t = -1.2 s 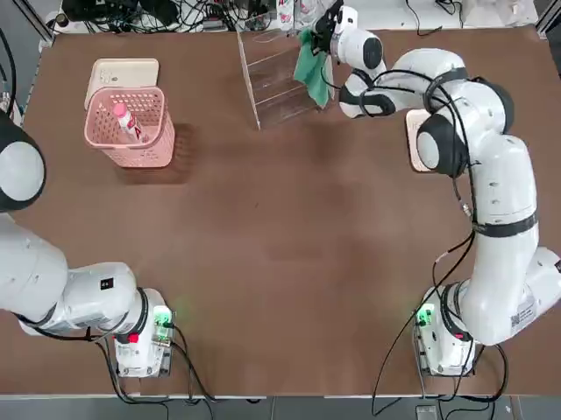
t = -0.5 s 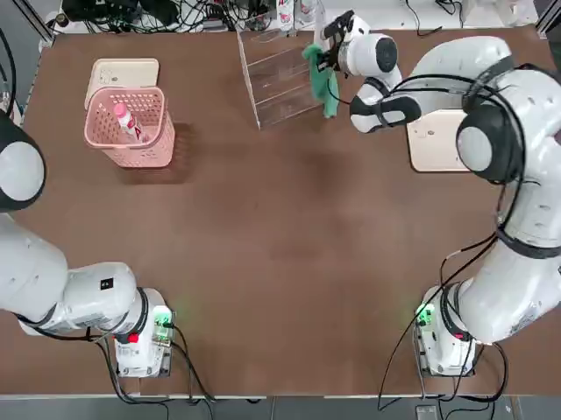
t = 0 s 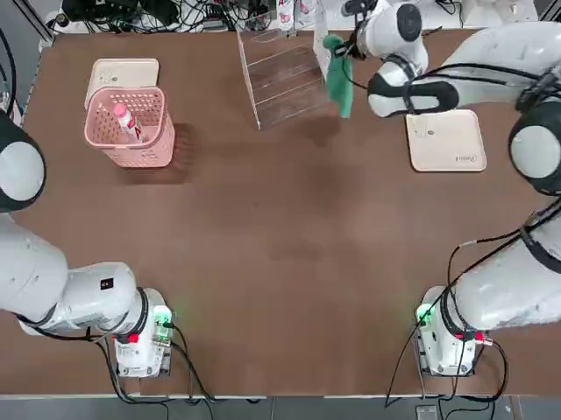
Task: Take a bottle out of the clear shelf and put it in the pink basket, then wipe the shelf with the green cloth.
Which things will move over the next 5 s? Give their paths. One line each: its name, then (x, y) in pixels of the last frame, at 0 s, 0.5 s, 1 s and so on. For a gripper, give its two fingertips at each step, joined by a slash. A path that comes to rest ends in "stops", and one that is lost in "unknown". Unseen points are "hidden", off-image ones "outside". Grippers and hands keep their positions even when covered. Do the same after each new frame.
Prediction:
green cloth: (338, 75) (359, 77) (394, 54) (434, 67) (450, 109) (461, 128) (459, 137) (463, 143) (470, 140) stops
right gripper: (335, 51)/(337, 54) (359, 52)/(362, 55) (397, 27)/(401, 30) (434, 47)/(437, 50) (449, 91)/(451, 94) (459, 114)/(461, 118) (459, 123)/(461, 127) (468, 131)/(469, 136) (477, 130)/(479, 134) (479, 132)/(481, 136) (481, 134)/(483, 138)

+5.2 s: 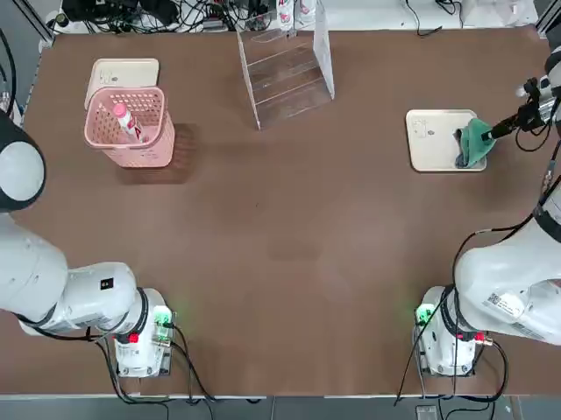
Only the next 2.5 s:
right gripper: (482, 135)/(484, 139) (475, 104)/(484, 109) (467, 74)/(483, 79) (459, 44)/(483, 49) (464, 22)/(488, 28) (469, 1)/(493, 8)

